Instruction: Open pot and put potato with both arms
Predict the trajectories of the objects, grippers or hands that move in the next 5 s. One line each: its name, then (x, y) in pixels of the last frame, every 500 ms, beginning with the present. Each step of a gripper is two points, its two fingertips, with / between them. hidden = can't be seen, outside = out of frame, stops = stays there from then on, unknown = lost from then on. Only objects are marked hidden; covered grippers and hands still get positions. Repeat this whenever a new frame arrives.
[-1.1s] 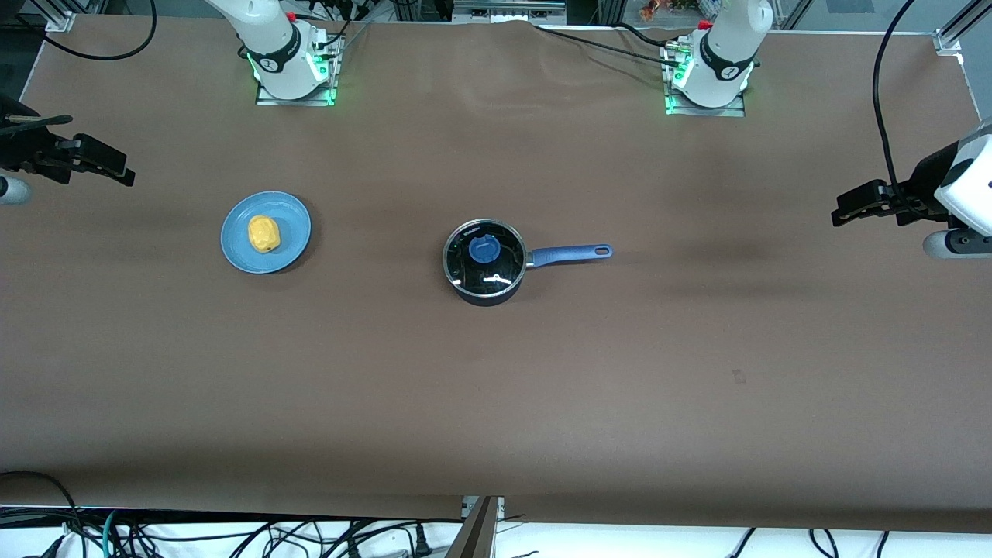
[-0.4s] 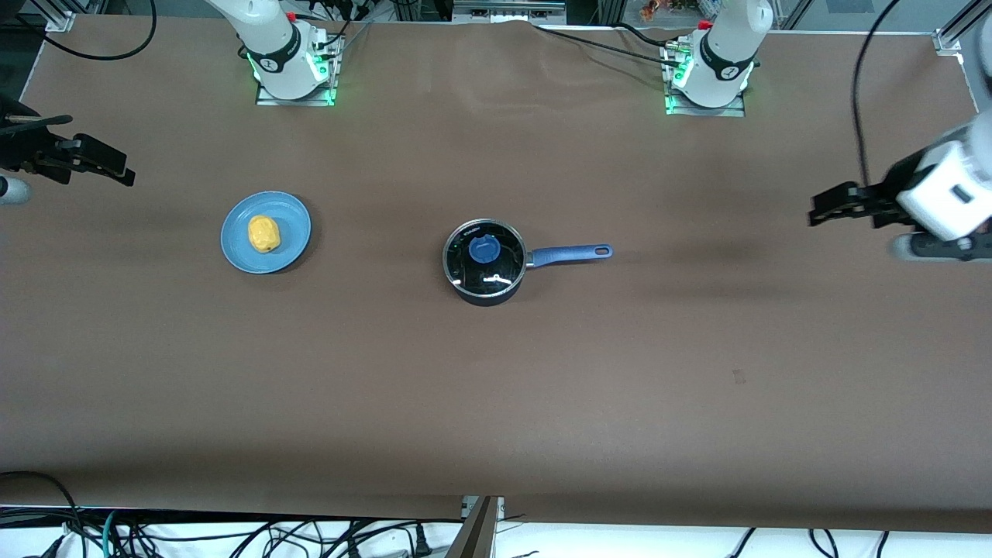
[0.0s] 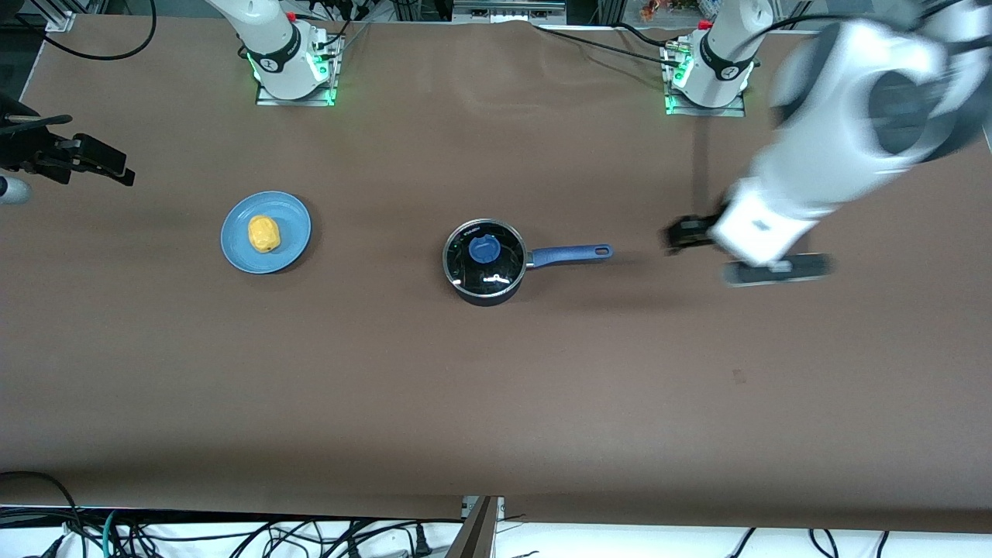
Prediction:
glass lid with blue knob: (484, 257) (484, 257) (484, 257) (484, 257) (484, 258) (495, 268) (627, 315) (776, 318) (793, 312) stops
yellow potato: (263, 233) (263, 233) (263, 233) (263, 233) (263, 233) (263, 233) (264, 233) (266, 233) (269, 231) (330, 233) (423, 251)
robot's left gripper: (668, 249)/(722, 244) (519, 266)/(565, 253) (474, 263)/(517, 249) (462, 259)/(503, 245) (467, 258)/(496, 248) (470, 262)/(500, 253) (624, 312)/(660, 312) (774, 315)/(806, 323) (787, 307)/(816, 315) (784, 310)/(819, 319) (802, 280)/(847, 287)
robot's right gripper: (72, 178)/(130, 180) (72, 178)/(130, 180) (74, 176)/(132, 178) (78, 171)/(136, 173) (127, 176)/(181, 175) (188, 221)/(235, 219) (232, 235)/(274, 229) (253, 241)/(282, 235) (247, 239)/(275, 234) (308, 236)/(338, 237) (440, 258)/(467, 267)

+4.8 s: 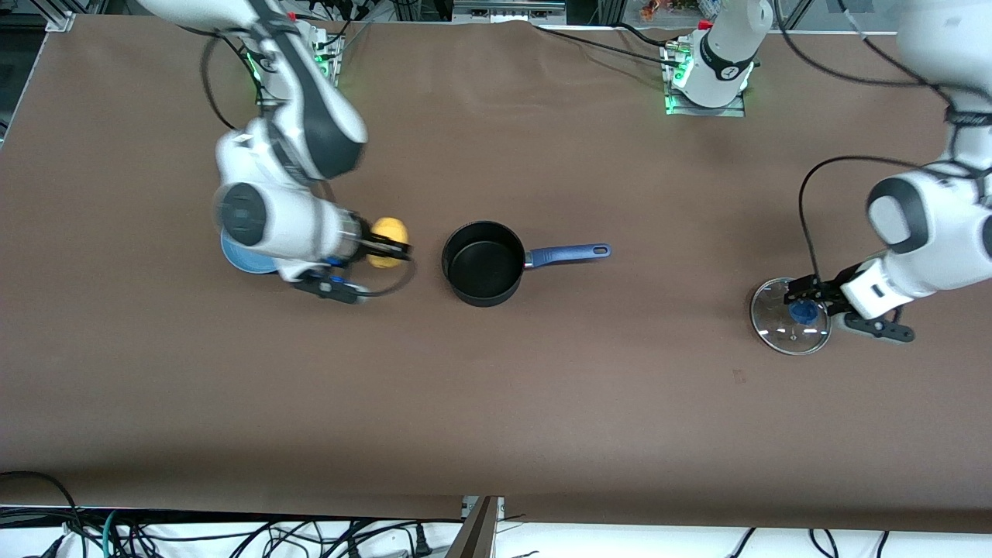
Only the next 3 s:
yellow potato: (387, 242) (466, 261) (490, 268) stops
robot's left gripper: (787, 300)/(827, 311) (816, 245)/(869, 249) (821, 210)/(881, 212) stops
robot's right gripper: (377, 245)/(405, 253) (473, 264)/(499, 271) (477, 269)/(503, 275) (451, 264)/(492, 275) (325, 252)/(377, 262) (187, 245)/(243, 246) (119, 209)/(175, 209)

